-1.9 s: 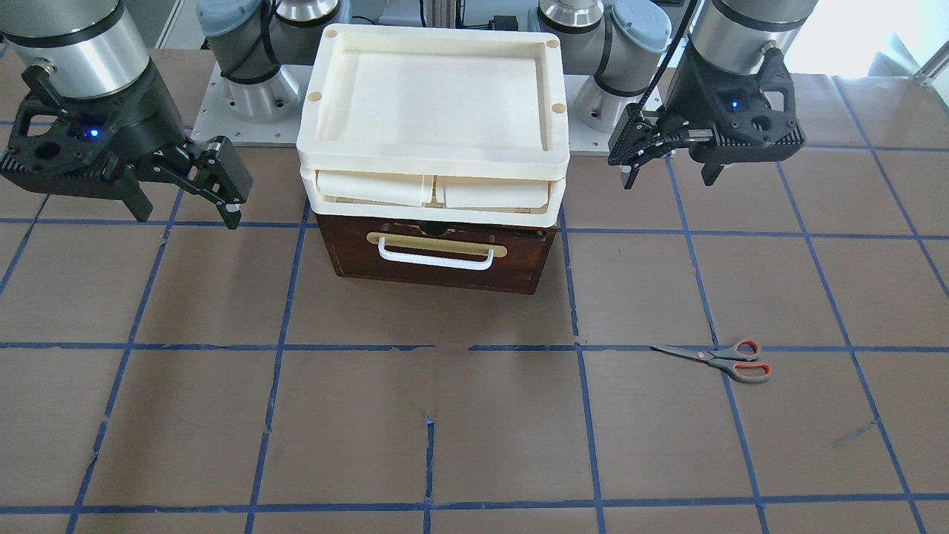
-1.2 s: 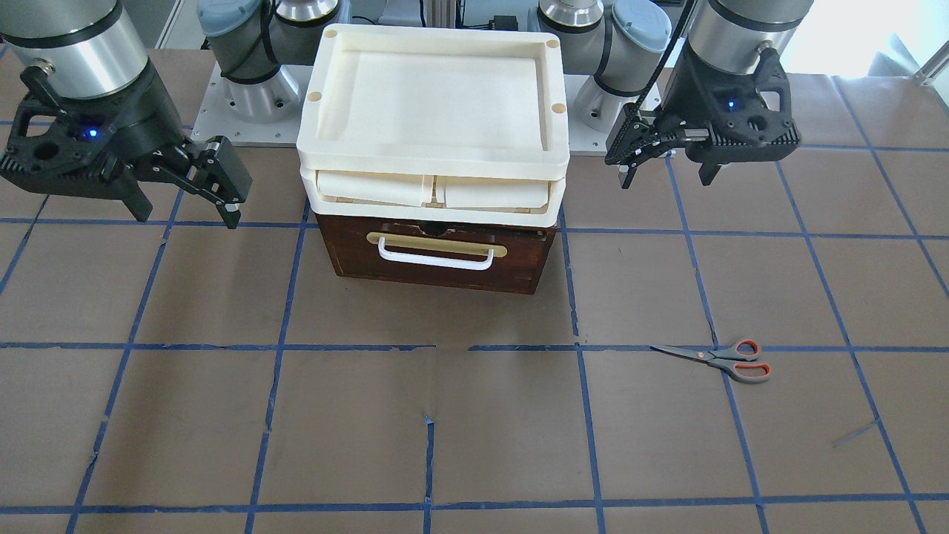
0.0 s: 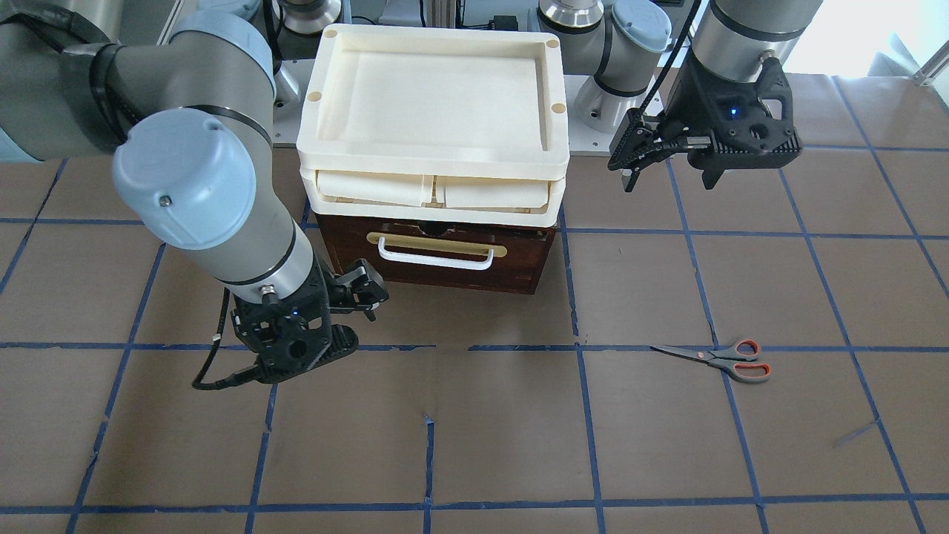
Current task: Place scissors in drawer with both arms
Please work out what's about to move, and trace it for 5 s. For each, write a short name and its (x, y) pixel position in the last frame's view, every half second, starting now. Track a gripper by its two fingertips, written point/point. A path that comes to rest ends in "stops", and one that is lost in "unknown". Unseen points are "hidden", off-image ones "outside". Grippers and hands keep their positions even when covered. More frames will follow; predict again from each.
robot's left gripper: (700, 185)/(628, 187) (703, 208)/(633, 197) (748, 235)/(684, 212) (759, 259)/(702, 232) (750, 284)/(698, 250) (738, 291)/(692, 253) (737, 306)/(697, 265) (737, 322)/(703, 277) (735, 351)/(711, 303) (725, 373)/(712, 325) (718, 381)/(710, 335)
robot's right gripper: (368, 315)/(299, 342) (406, 296)/(352, 343) (407, 256)/(366, 307) (417, 246)/(389, 301) (418, 255)/(398, 311) (417, 253)/(400, 309) (416, 250)/(400, 306) (416, 251)/(400, 306) (416, 251)/(401, 305) (417, 257)/(402, 312) (417, 266)/(402, 323)

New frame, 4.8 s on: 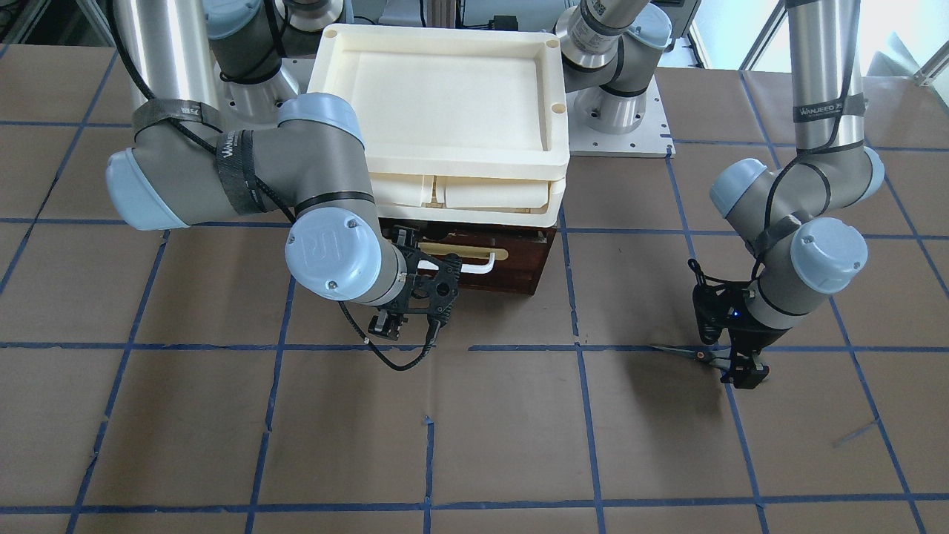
scissors with orange-grey handles: (722, 360) (722, 360) (722, 360) (722, 360) (727, 361) (730, 362) (733, 361) (735, 361) (734, 357) (732, 353) (719, 336)
wooden drawer with white handle: (437, 231) (437, 236) (436, 240) (436, 245) (435, 248) (434, 252) (434, 257) (433, 261) (433, 265) (433, 269) (432, 273)
robot's left gripper: (723, 379)/(713, 331) (714, 382)/(706, 337) (715, 378)/(708, 341) (715, 373)/(711, 350) (720, 371)/(717, 354) (724, 371)/(720, 354) (725, 372)/(721, 355) (730, 371)/(725, 355) (727, 368)/(722, 351) (726, 363)/(721, 346) (714, 344)/(707, 326)
robot's right gripper: (417, 261)/(402, 317) (417, 272)/(402, 329) (419, 283)/(404, 340) (420, 292)/(405, 350) (421, 296)/(405, 355) (420, 300)/(403, 359) (421, 312)/(405, 371) (423, 318)/(406, 378) (424, 325)/(407, 385) (425, 330)/(407, 390) (424, 335)/(406, 395)

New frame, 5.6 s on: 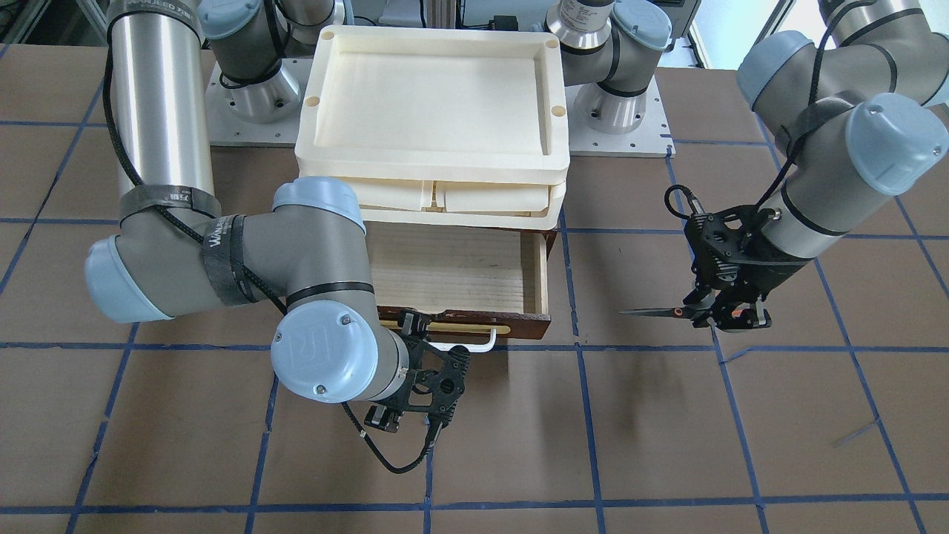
scissors with orange-grey handles: (701, 313) (698, 309) (694, 304) (692, 301) (684, 298) (643, 291) (602, 283) (555, 278) (489, 279) (472, 288) (463, 298)
robot's left gripper: (695, 323)/(687, 304) (692, 316)/(683, 297) (685, 312)/(676, 293) (685, 311)/(677, 292) (679, 310)/(670, 290) (661, 305)/(652, 286) (621, 297)/(612, 277) (552, 286)/(543, 267) (484, 288)/(477, 269) (458, 291)/(453, 272) (457, 300)/(448, 262)
robot's right gripper: (425, 343)/(405, 403) (423, 349)/(402, 409) (423, 355)/(402, 416) (423, 356)/(401, 417) (422, 347)/(398, 410) (416, 335)/(388, 401) (344, 288)/(295, 353) (217, 230)/(144, 286) (176, 174)/(94, 217) (147, 148)/(57, 171) (163, 154)/(76, 155)

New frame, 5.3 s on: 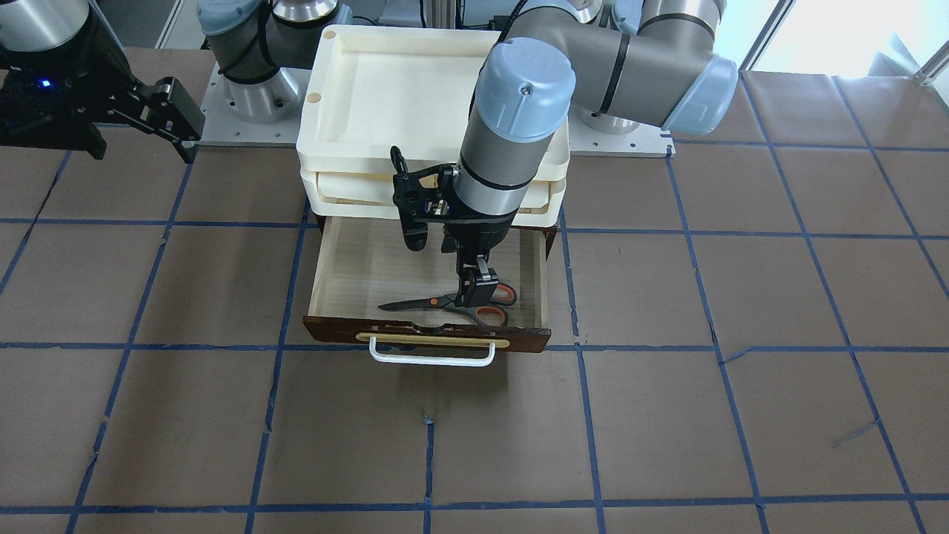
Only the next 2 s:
robot's left gripper: (461, 301)/(449, 252) (529, 291)/(504, 240) (648, 252)/(601, 209) (689, 199)/(620, 180) (719, 160)/(645, 160)
robot's right gripper: (188, 158)/(104, 153) (197, 159)/(114, 152) (207, 156)/(124, 152) (221, 154)/(139, 155) (223, 155)/(141, 156)

